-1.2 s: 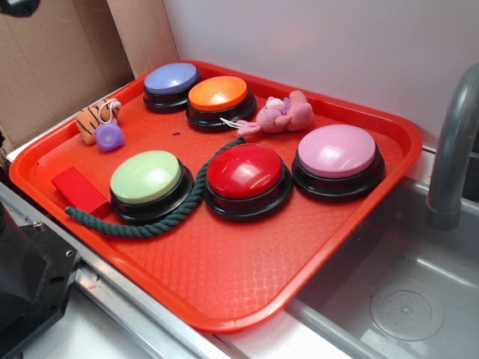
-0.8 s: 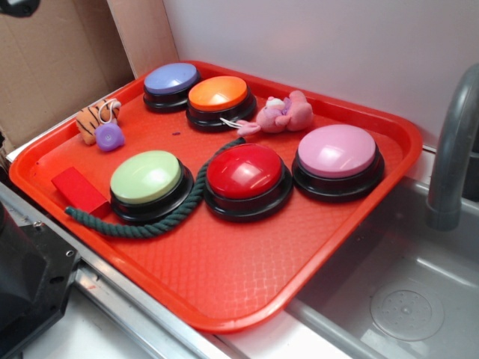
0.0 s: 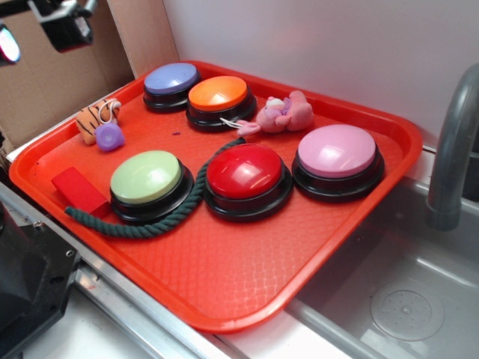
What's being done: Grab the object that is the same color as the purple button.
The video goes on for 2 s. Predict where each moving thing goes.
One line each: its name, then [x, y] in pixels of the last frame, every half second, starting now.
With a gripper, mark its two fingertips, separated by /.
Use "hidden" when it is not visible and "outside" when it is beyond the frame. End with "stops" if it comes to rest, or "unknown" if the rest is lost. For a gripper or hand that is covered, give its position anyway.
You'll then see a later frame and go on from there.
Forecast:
robot's right gripper: [23, 67]/[80, 52] [54, 104]/[108, 86] [75, 131]/[124, 114] [92, 149]/[137, 132] [98, 149]/[132, 136]

